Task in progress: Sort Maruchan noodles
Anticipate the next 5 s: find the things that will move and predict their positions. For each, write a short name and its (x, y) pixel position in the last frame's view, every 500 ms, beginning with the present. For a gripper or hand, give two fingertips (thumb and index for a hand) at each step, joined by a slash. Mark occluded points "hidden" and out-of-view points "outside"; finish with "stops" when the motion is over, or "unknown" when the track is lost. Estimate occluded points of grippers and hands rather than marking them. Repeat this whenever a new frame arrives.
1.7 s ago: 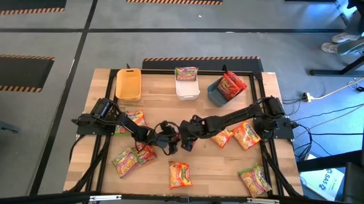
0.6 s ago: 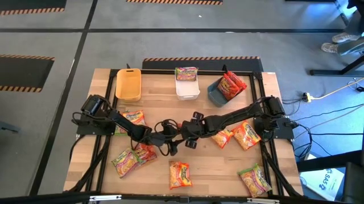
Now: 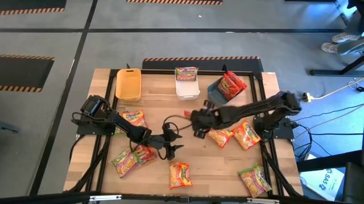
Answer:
red noodle packet: (197, 118) (214, 96) (224, 85) (224, 89) stops
red noodle packet: (144, 152) (144, 152) (144, 152) (144, 152) (144, 152) (144, 152) (146, 152) (157, 148) (168, 144) (167, 141) (167, 141)
robot's left gripper: (182, 138)/(184, 146) (182, 138)/(183, 146) (182, 139)/(183, 147) (182, 139)/(183, 147) (181, 139)/(182, 147) (155, 141)/(157, 148) (145, 146)/(149, 152) (174, 137)/(174, 145) (164, 138)/(165, 146) (157, 144)/(159, 152) (158, 142)/(160, 150)
robot's right gripper: (195, 119)/(197, 114) (221, 87)/(224, 84) (222, 87)/(224, 85) (222, 91)/(226, 88) (215, 90)/(221, 84) (194, 118)/(195, 109) (187, 133)/(187, 124) (187, 134)/(187, 124) (183, 131)/(184, 122) (175, 135)/(179, 126) (169, 142)/(173, 136)

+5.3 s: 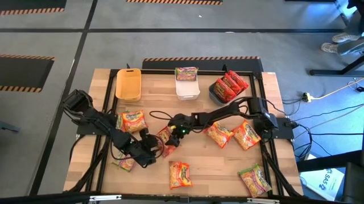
red noodle packet: (166, 141) (166, 143) (175, 129) (209, 95) (221, 85) (220, 91) stops
robot's left gripper: (158, 141)/(161, 149) (159, 144)/(160, 153) (157, 145)/(158, 154) (159, 140)/(161, 149) (160, 140)/(162, 149) (160, 140)/(162, 149) (160, 140)/(162, 149) (164, 136)/(166, 145) (171, 138)/(172, 147) (173, 150)/(172, 159) (171, 169)/(170, 178)
robot's right gripper: (165, 146)/(168, 139) (166, 144)/(166, 141) (176, 132)/(177, 129) (212, 95)/(214, 91) (223, 88)/(225, 85) (219, 96)/(222, 93) (218, 97)/(225, 90) (208, 114)/(212, 104) (201, 146)/(201, 135) (197, 152)/(197, 142) (193, 175)/(194, 167)

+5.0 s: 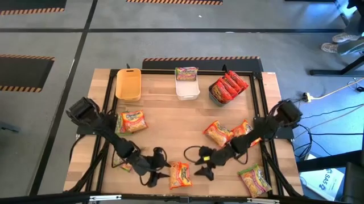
green and pink noodle packet: (127, 157) (127, 157) (127, 157) (127, 157) (127, 157) (139, 151) (169, 144) (178, 141) (179, 140) stops
robot's left gripper: (171, 168)/(170, 177) (175, 173)/(175, 181) (172, 154)/(173, 163) (127, 148)/(130, 156) (127, 156)/(134, 159) (143, 150)/(144, 158) (174, 148)/(172, 156) (168, 149)/(168, 158) (166, 143)/(170, 150) (164, 134)/(168, 141) (172, 140)/(175, 147)
robot's right gripper: (194, 174)/(195, 165) (188, 182)/(191, 175) (194, 158)/(198, 149) (190, 147)/(193, 137) (189, 144)/(191, 134) (190, 145)/(191, 134) (189, 141)/(190, 130) (179, 134)/(181, 123) (183, 133)/(185, 123) (190, 132)/(193, 122) (186, 137)/(188, 130)

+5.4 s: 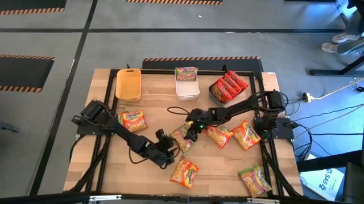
green and pink noodle packet: (183, 139) (183, 139) (182, 140) (182, 140) (183, 124) (186, 84) (186, 72) (186, 75) (186, 77) stops
human hand: outside outside outside outside outside outside (208, 198)/(207, 191) (204, 193)/(203, 186) (202, 189)/(201, 182) (198, 186)/(201, 179) outside
robot's left gripper: (174, 140)/(177, 148) (174, 141)/(177, 149) (175, 141)/(177, 149) (175, 141)/(177, 149) (167, 141)/(168, 149) (165, 127)/(165, 136) (162, 127)/(163, 135) (164, 126)/(165, 134) (165, 126)/(165, 134) stops
robot's right gripper: (184, 139)/(187, 133) (181, 141)/(184, 135) (181, 145)/(185, 139) (180, 140)/(181, 137) (181, 129)/(182, 126) (187, 85)/(188, 81) (186, 75)/(185, 71) (186, 81)/(185, 78) (186, 84)/(186, 80) (187, 82)/(187, 74) (189, 89)/(190, 81)

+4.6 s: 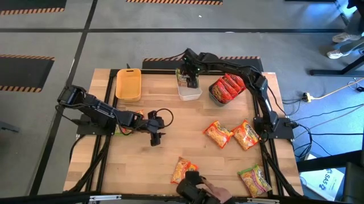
orange noodle packet: (134, 121) (134, 121) (134, 121) (134, 121) (141, 118) (157, 116) (160, 115) (160, 115) (162, 118) stops
green and pink noodle packet: (125, 124) (125, 124) (125, 124) (125, 124) (125, 123) (128, 122) (128, 122) (132, 123) (147, 135) (156, 143) (155, 141)
robot's left gripper: (165, 126)/(166, 134) (164, 123)/(165, 131) (130, 121)/(134, 127) (122, 127)/(126, 134) (134, 120)/(137, 127) (135, 115)/(140, 122) (124, 120)/(131, 124) (131, 120)/(135, 127) (149, 136)/(148, 144) (165, 139)/(163, 148) (151, 150)/(152, 158)
robot's right gripper: (186, 80)/(187, 73) (189, 97)/(189, 89) (187, 129)/(184, 121) (181, 137)/(179, 130) (179, 137)/(176, 128) (178, 136)/(176, 128) (176, 136)/(174, 128) (178, 136)/(176, 128) (178, 135)/(177, 127) (177, 137)/(178, 130) (170, 141)/(170, 133)

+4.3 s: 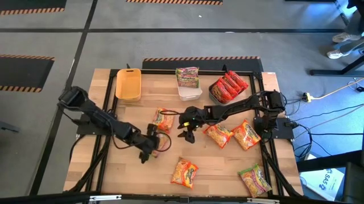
green and pink noodle packet: (157, 144) (155, 142) (154, 140) (152, 138) (151, 137) (150, 137) (150, 139) (152, 142) (156, 145) (161, 147) (161, 147)
robot's left gripper: (160, 139)/(157, 148) (159, 146)/(159, 155) (149, 148)/(151, 155) (142, 141)/(144, 148) (141, 147)/(143, 155) (143, 146)/(145, 154) (140, 146)/(143, 154) (137, 140)/(141, 147) (141, 136)/(146, 143) (143, 143)/(146, 150) (154, 145)/(157, 154)
robot's right gripper: (178, 137)/(178, 130) (173, 138)/(173, 130) (170, 142)/(170, 134) (174, 156)/(172, 148) (162, 138)/(162, 129) (154, 134)/(155, 126) (158, 144)/(158, 135) (162, 154)/(162, 145) (166, 161)/(166, 152) (170, 158)/(170, 149) (166, 139)/(168, 132)

